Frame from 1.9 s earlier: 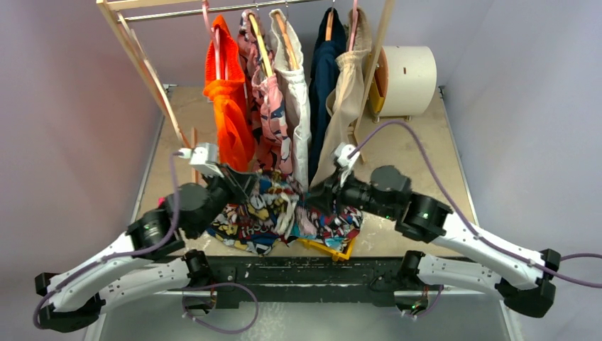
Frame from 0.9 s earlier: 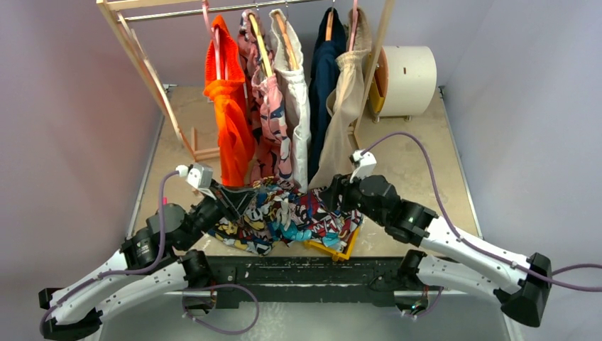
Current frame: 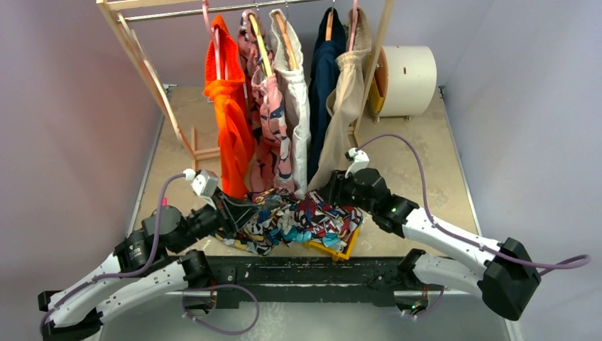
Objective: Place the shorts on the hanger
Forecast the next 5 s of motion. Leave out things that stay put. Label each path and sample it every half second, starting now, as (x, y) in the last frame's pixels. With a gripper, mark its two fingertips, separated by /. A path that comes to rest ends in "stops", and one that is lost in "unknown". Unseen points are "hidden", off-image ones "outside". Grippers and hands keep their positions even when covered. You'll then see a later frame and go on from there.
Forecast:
colorful comic-print shorts: (286, 221) (286, 221) (286, 221) (287, 221) (285, 214) (290, 191) (291, 205) (292, 220) stops
robot's left gripper: (262, 204)/(262, 205) (260, 204)/(260, 205) (259, 203)/(260, 204) (260, 204)/(260, 205) (247, 190)/(248, 191) (233, 140)/(234, 141) (253, 182)/(253, 182) (271, 196)/(272, 196) (268, 193)/(268, 193) (262, 191)/(263, 191) (260, 191)/(261, 191)
robot's right gripper: (319, 192)/(329, 190) (323, 187)/(324, 187) (319, 191)/(331, 188) (321, 194)/(327, 192) (330, 177)/(330, 177) (357, 130)/(357, 130) (356, 175)/(356, 175) (351, 191)/(355, 186) (345, 186)/(360, 175) (335, 191)/(354, 189) (332, 209)/(347, 206)

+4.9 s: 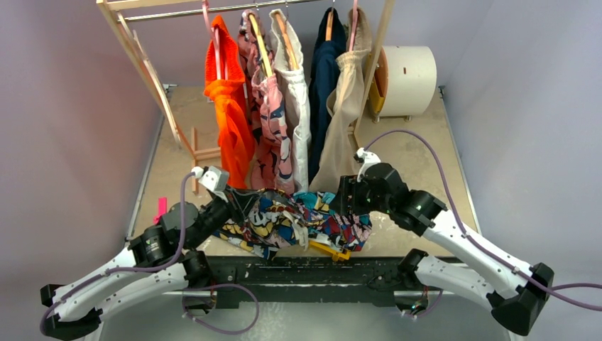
colorful comic-print shorts: (291, 223) (289, 224) (288, 224) (286, 221) (283, 213) (283, 213) (289, 217) (288, 219) (286, 221) stops
robot's left gripper: (260, 191)/(261, 191) (258, 189)/(258, 189) (257, 188)/(257, 189) (256, 188)/(257, 189) (221, 166)/(221, 166) (247, 183)/(248, 184) (261, 196)/(263, 196) (258, 198)/(268, 200) (238, 194)/(249, 195) (182, 186)/(197, 183) (156, 167)/(177, 162)
robot's right gripper: (331, 205)/(347, 202) (328, 226)/(341, 220) (321, 245)/(332, 236) (325, 235)/(326, 234) (341, 161)/(341, 161) (345, 176)/(345, 176) (347, 186)/(347, 186) (338, 191)/(347, 187) (325, 187)/(349, 175) (314, 172)/(338, 157) (306, 168)/(329, 151)

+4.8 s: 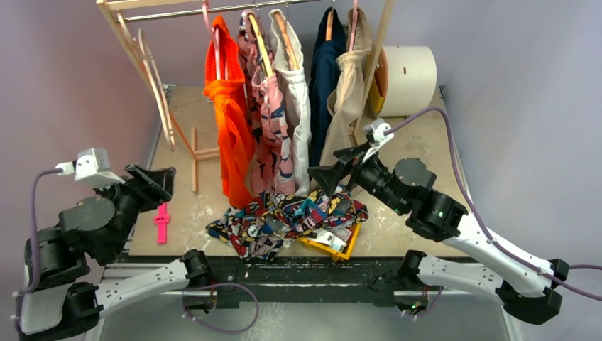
robot's left gripper: (153, 174)/(172, 168) (128, 140)/(153, 132) (157, 109)/(188, 101) (188, 84)/(220, 78) (192, 88)/(219, 83) (145, 99)/(175, 88) (133, 119)/(162, 108) (155, 118)/(168, 114) (166, 113)/(168, 112) (166, 112)/(169, 112) (168, 107)/(170, 106)

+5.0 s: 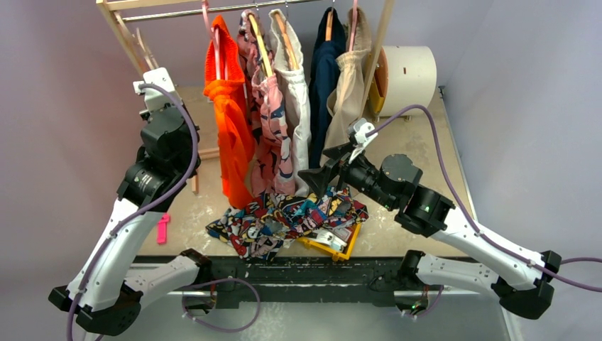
beige plastic hanger: (154, 73) (158, 71) (162, 69) (164, 68) (167, 65) (169, 62) stops
robot's left gripper: (168, 107)/(171, 106) (170, 110)/(173, 109) (174, 109)/(177, 108) (177, 108)/(179, 108) (178, 109)/(180, 108) (180, 111)/(182, 110) (182, 107)/(185, 107) stops

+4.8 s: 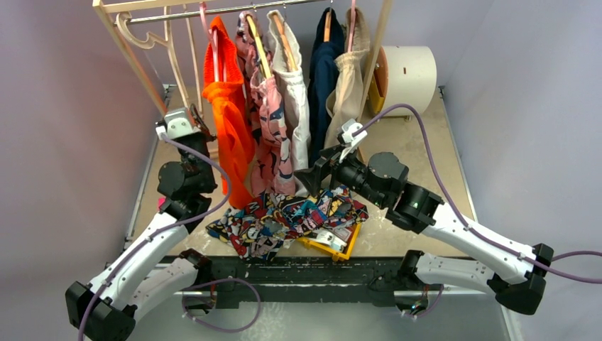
beige plastic hanger: (177, 61) (167, 64) (159, 92) (170, 74) (169, 72) (169, 73) (169, 69) (169, 69) (168, 73) (168, 66) (166, 59)
robot's left gripper: (187, 104)/(189, 103) (168, 114)/(177, 112) (168, 119)/(186, 114) (152, 92)/(178, 93) (166, 72)/(192, 67) (164, 78)/(190, 70) (155, 77)/(178, 68) (163, 84)/(175, 80) (173, 87)/(175, 86) (175, 85)/(177, 84) (176, 83)/(178, 82)

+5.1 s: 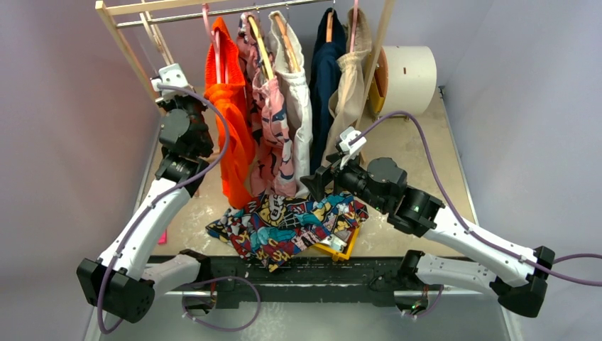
beige plastic hanger: (166, 58) (162, 62) (161, 77) (182, 124) (187, 150) (165, 138) (204, 121) (249, 87) (263, 70) (258, 64) (258, 64)
robot's left gripper: (176, 83)/(178, 82) (172, 82)/(174, 81) (166, 97)/(168, 97) (188, 139)/(190, 139) (176, 176)/(178, 176) (133, 166)/(135, 166) (197, 157)/(199, 158) (243, 107)/(244, 107) (238, 103)/(239, 103) (239, 96)/(240, 97) (239, 97)/(240, 98)
robot's right gripper: (302, 177)/(325, 157) (303, 177)/(327, 157) (303, 176)/(327, 155) (303, 169)/(327, 147) (295, 166)/(317, 142) (288, 163)/(310, 139) (293, 161)/(313, 131) (332, 146)/(349, 113) (282, 120)/(300, 97) (258, 93)/(278, 74) (236, 74)/(261, 65)

